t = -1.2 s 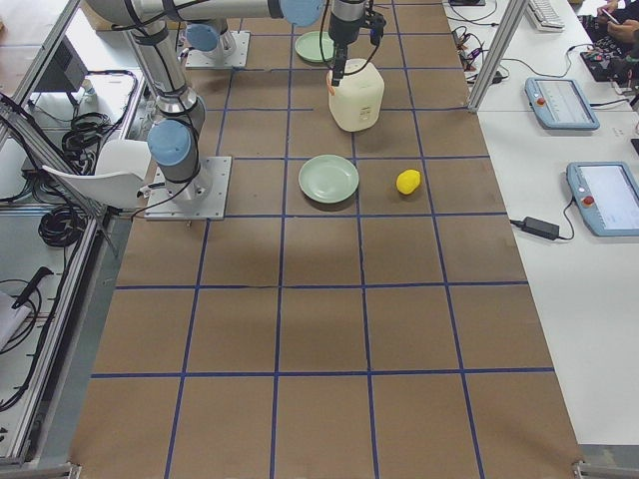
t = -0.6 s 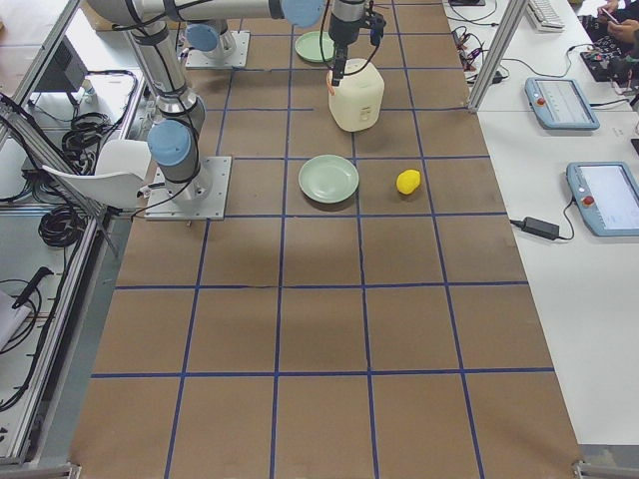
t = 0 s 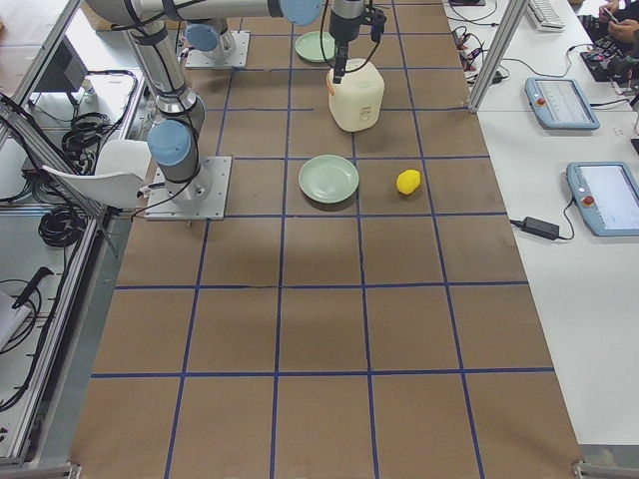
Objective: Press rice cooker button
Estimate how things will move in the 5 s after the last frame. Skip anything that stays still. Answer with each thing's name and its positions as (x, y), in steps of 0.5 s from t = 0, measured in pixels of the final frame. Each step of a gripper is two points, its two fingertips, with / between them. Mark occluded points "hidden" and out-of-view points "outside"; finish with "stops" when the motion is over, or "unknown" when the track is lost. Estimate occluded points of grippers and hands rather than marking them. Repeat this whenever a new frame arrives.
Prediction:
cream rice cooker lid: (356, 76) (356, 76) (356, 76) (356, 76) (356, 76) (356, 76) (356, 76) (356, 76) (354, 64) (351, 49) (350, 43)
black robot gripper: (335, 84)/(337, 83) (346, 79)/(348, 78) (354, 77)/(356, 76) (358, 78)/(360, 77) (362, 80)/(364, 79) (366, 82)/(368, 81) (366, 84)/(368, 83) (366, 86)/(368, 85) (369, 73)/(371, 72) (372, 58)/(374, 57) (369, 55)/(371, 54)

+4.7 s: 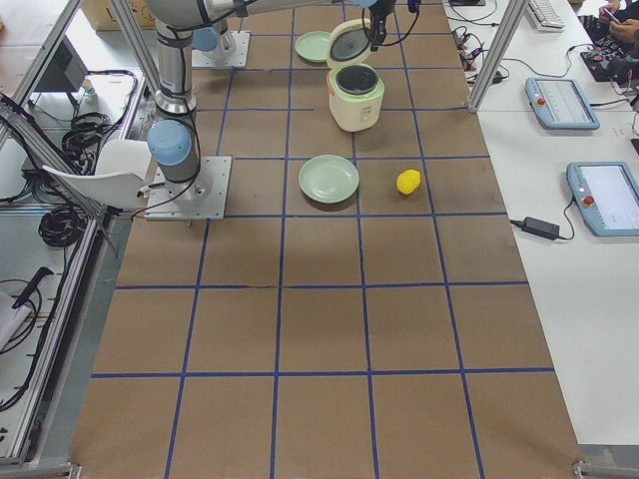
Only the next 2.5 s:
black robot gripper: (373, 52)/(375, 51) (366, 56)/(368, 55) (358, 61)/(360, 60) (350, 66)/(352, 65) (345, 72)/(347, 71) (341, 76)/(343, 75)

